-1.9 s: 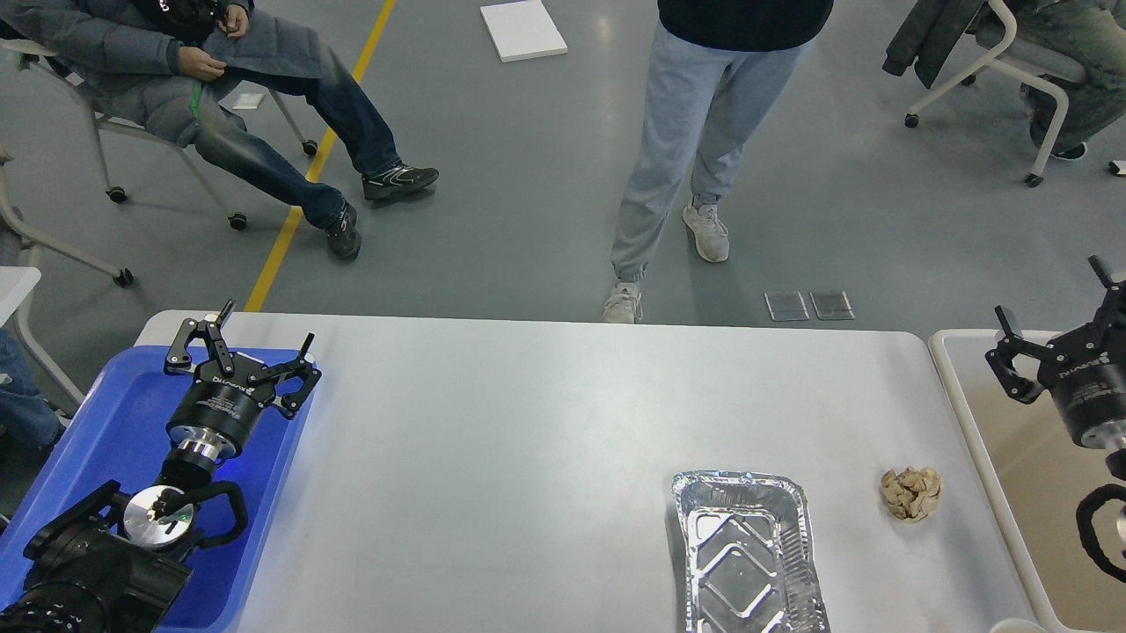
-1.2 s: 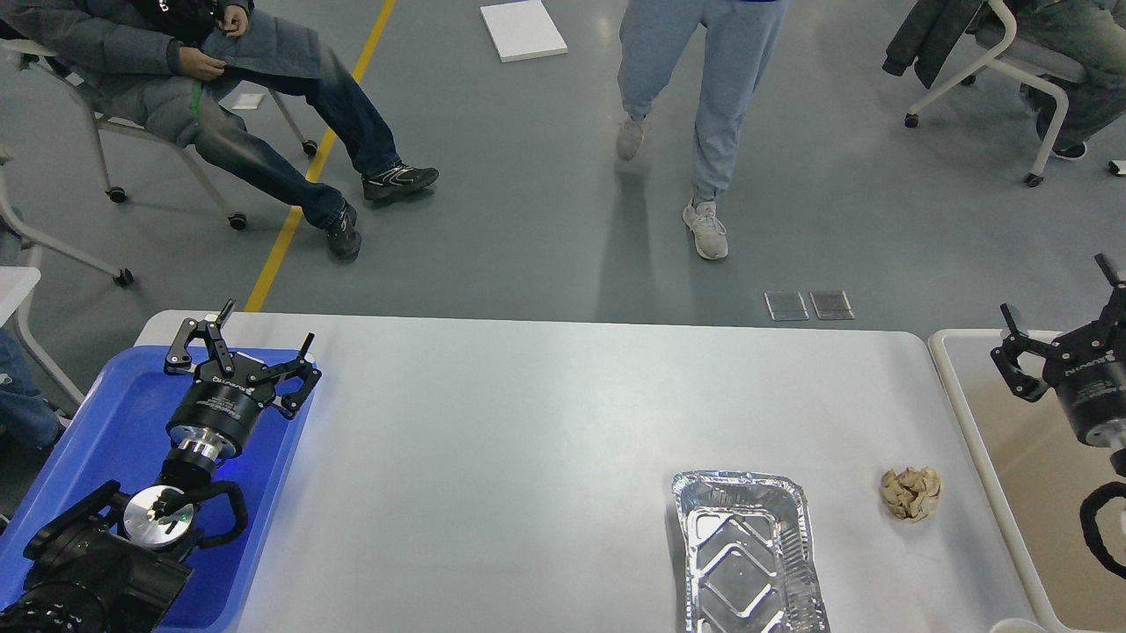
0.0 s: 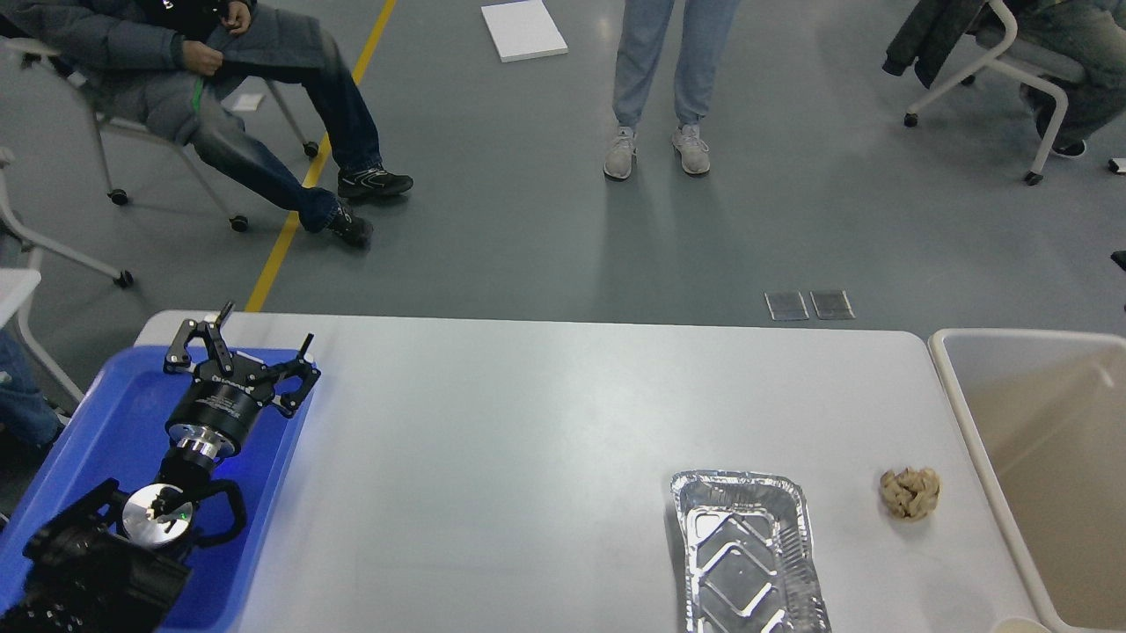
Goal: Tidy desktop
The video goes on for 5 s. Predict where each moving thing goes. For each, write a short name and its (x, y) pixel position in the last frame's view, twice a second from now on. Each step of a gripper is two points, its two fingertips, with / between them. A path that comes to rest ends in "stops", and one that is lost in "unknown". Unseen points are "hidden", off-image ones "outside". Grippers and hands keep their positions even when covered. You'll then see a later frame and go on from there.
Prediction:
right gripper: (1114, 257)/(1124, 215) outside outside (1057, 360)/(1124, 380) (1048, 452)/(1124, 466) (1059, 497)/(1124, 511) (1093, 621)/(1124, 631) outside outside outside outside

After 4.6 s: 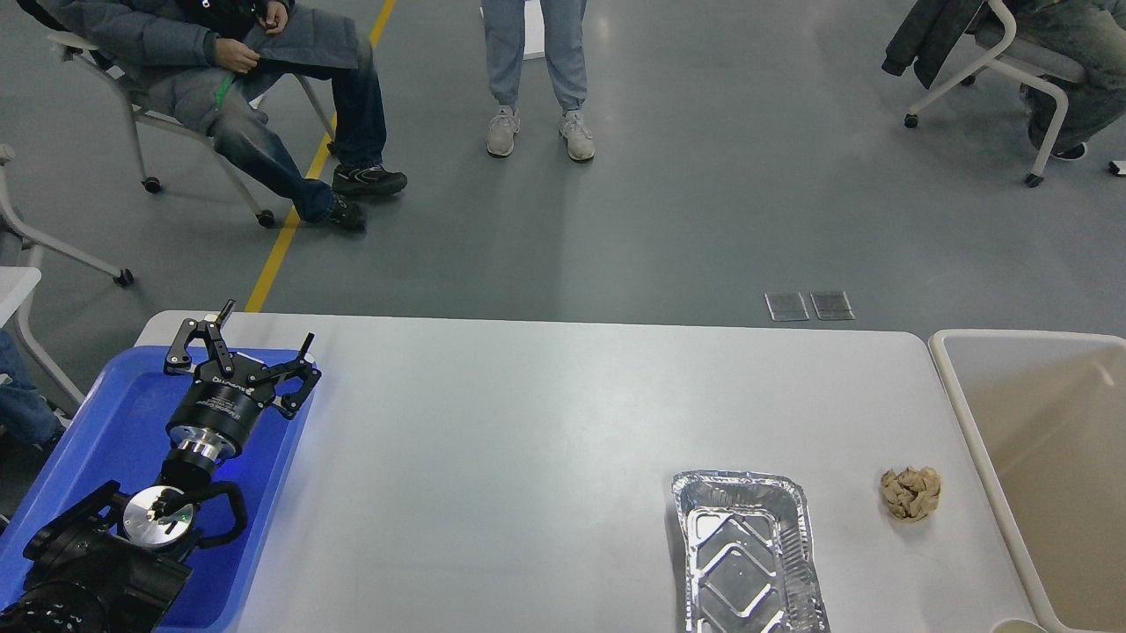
white paper cup: (1010, 631) (1022, 631) (1026, 617) (1030, 556) (1044, 420) (1054, 328) (1112, 294) hidden hidden hidden hidden
right gripper: outside outside (1050, 619)/(1072, 631) (1049, 560)/(1073, 577) (1059, 424)/(1084, 439) (1061, 339)/(1087, 355) outside outside outside outside outside

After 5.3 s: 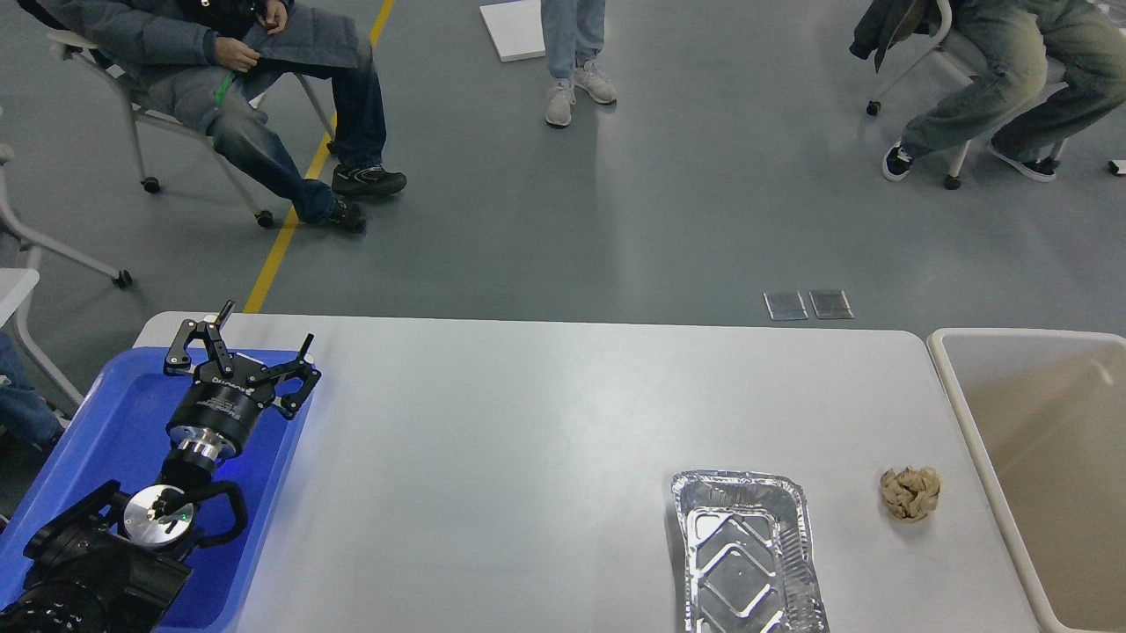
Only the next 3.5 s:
right gripper: outside outside (1094, 243)/(1124, 253) (1052, 277)/(1124, 283) (1015, 313)/(1112, 320) (981, 321)/(1080, 329) (974, 341)/(1074, 348) (992, 380)/(1096, 385)

